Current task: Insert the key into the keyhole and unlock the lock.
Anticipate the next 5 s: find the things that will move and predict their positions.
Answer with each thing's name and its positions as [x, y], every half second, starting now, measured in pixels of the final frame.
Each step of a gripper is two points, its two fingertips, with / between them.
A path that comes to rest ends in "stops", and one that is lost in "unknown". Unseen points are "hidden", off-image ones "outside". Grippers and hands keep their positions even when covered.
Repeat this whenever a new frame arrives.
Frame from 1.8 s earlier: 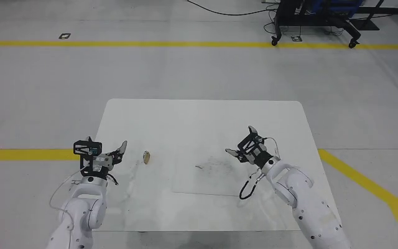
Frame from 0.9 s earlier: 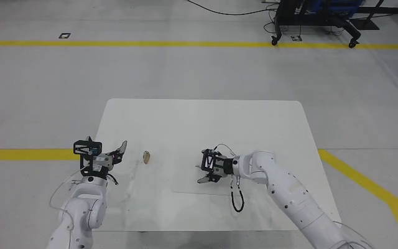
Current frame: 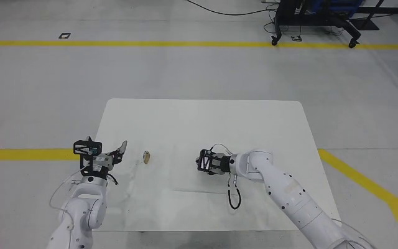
small silver key: hidden hidden [200, 162] [204, 159] [208, 155] [212, 150] [212, 147] [211, 144] [198, 139] [193, 137] [191, 137]
robot's left gripper: [90, 138]/[130, 143] [90, 138]/[130, 143] [129, 127]/[165, 148] [166, 134]/[189, 160] [172, 137]/[192, 163] [153, 119]/[185, 143] [155, 121]/[182, 142] [168, 126]/[170, 140] [176, 131]/[175, 152] [190, 139]/[191, 146] [190, 139]/[191, 141]
robot's right gripper: [197, 162]/[197, 162] [199, 160]/[199, 160] [197, 160]/[197, 160] [202, 155]/[202, 155] [204, 152]/[204, 152] [211, 147]/[211, 147] [211, 143]/[211, 143] [213, 138]/[213, 138] [200, 134]/[200, 134] [194, 129]/[194, 129] [191, 131]/[191, 131]

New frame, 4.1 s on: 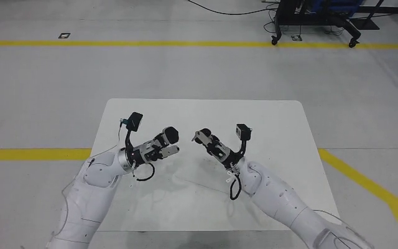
small silver key: [195, 138] [192, 137] [190, 136] [190, 135] [188, 134] [184, 130] [187, 137] [192, 146] [195, 151] [195, 152] [202, 149]
robot's left gripper: [177, 132]/[176, 151] [190, 139]/[191, 145] [190, 139]/[190, 140] [188, 137]/[188, 137] [186, 135]/[186, 135] [180, 129]/[180, 130] [185, 140]/[185, 140] [192, 149]/[192, 149] [193, 151]/[193, 151] [194, 152]/[194, 152] [181, 136]/[183, 148]
robot's right gripper: [197, 132]/[197, 132] [193, 130]/[193, 130] [191, 131]/[191, 131] [192, 132]/[192, 132] [191, 134]/[191, 134] [194, 144]/[193, 130] [191, 157]/[201, 136] [195, 157]/[197, 149] [197, 154]/[197, 150] [197, 152]/[197, 151] [207, 146]/[207, 146]

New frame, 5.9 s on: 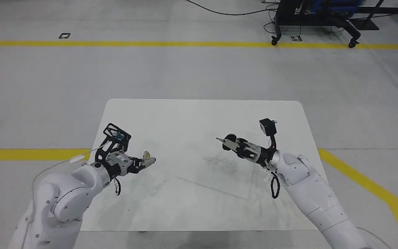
small silver key: [221, 140] [221, 140] [221, 140] [221, 140] [221, 140] [221, 140] [221, 140] [221, 140] [221, 140] [207, 135] [195, 127]
brass padlock: [146, 157] [146, 157] [146, 157] [146, 157] [148, 156] [148, 156] [149, 156] [151, 155] [156, 142] [175, 137] [190, 139]
robot's left gripper: [128, 141]/[158, 162] [132, 151]/[158, 166] [141, 152]/[155, 161] [143, 154]/[151, 158] [147, 156]/[147, 157] [141, 153]/[156, 160] [146, 152]/[154, 156] [149, 154]/[149, 154] [156, 135]/[156, 135] [177, 130]/[177, 130] [192, 136]/[192, 136]
robot's right gripper: [223, 140]/[223, 140] [223, 140]/[223, 140] [223, 140]/[223, 140] [223, 140]/[223, 140] [223, 140]/[223, 140] [223, 140]/[223, 140] [223, 140]/[223, 140] [223, 140]/[223, 140] [223, 140]/[223, 140] [208, 140]/[208, 140] [198, 126]/[198, 125]

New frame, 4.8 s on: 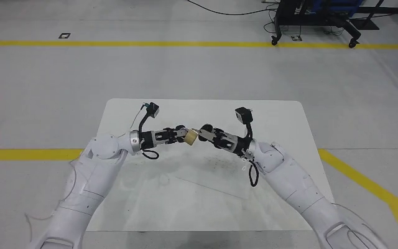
small silver key: [197, 131] [194, 126] [192, 125] [206, 124] [214, 126] [214, 133] [208, 137] [204, 138] [200, 138] stops
robot's left gripper: [189, 132]/[189, 131] [191, 133]/[191, 133] [189, 131]/[189, 131] [190, 129]/[191, 129] [195, 135]/[195, 135] [198, 132]/[198, 131] [197, 131]/[197, 131] [200, 134]/[200, 133] stops
robot's right gripper: [199, 131]/[199, 131] [190, 131]/[190, 131] [194, 125]/[194, 125] [214, 125]/[214, 125] [206, 131]/[206, 130] [215, 133]/[215, 133] [211, 138]/[211, 137] [200, 141]/[200, 140] [200, 138]/[200, 138] stops

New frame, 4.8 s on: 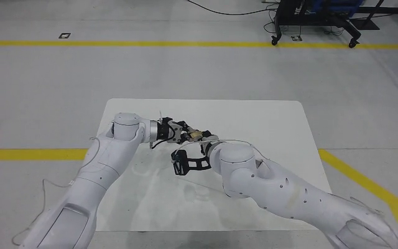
small silver key: [199, 137] [198, 136] [198, 136] hidden hidden [202, 139] [202, 139] [205, 137] [208, 121] [213, 130] [206, 132]
brass padlock: [194, 134] [195, 134] [195, 134] [195, 133] [197, 133] [198, 133] [198, 134] [200, 133] [201, 124] [205, 133] [200, 131]
robot's left gripper: [199, 133]/[199, 132] [202, 135]/[202, 134] [202, 134]/[202, 134] [201, 133]/[201, 133] [200, 130]/[200, 130] [202, 131]/[202, 131] [202, 132]/[202, 131] [203, 133]/[203, 133] [200, 126]/[201, 126] [204, 134]/[204, 134] [205, 140]/[205, 140]
robot's right gripper: [200, 138]/[200, 138] [201, 138]/[201, 137] [201, 138]/[201, 137] [203, 146]/[200, 129] [197, 155]/[195, 132] [198, 149]/[198, 148] [201, 144]/[201, 144] [202, 143]/[202, 142] [203, 142]/[204, 138] [210, 155]/[219, 114] [211, 165]/[213, 126]

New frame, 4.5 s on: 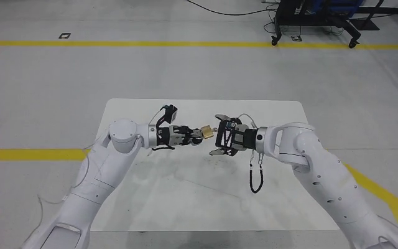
small silver key: [213, 130] [206, 132] [199, 134] [197, 131] [197, 130] [197, 130] [200, 128] [206, 132] [212, 151] [210, 161] [209, 160]
brass padlock: [205, 133] [200, 131] [196, 128] [194, 124] [194, 124] [194, 124] [195, 124] [199, 130] [204, 149] [204, 160] [202, 157]
robot's left gripper: [204, 134]/[204, 134] [205, 140]/[205, 140] [201, 128]/[201, 128] [198, 118]/[198, 118] [198, 119]/[198, 119] [198, 119]/[198, 119] [197, 118]/[197, 118] [195, 117]/[195, 116] [207, 146]/[207, 146] [202, 158]/[206, 156] [192, 151]/[214, 138]
robot's right gripper: [210, 155]/[219, 114] [211, 165]/[213, 126] [209, 163]/[212, 122] [192, 145]/[207, 119] [194, 138]/[202, 123] [196, 132]/[198, 128] [202, 126]/[202, 125] [205, 124]/[207, 122] [241, 124]/[264, 101] stops

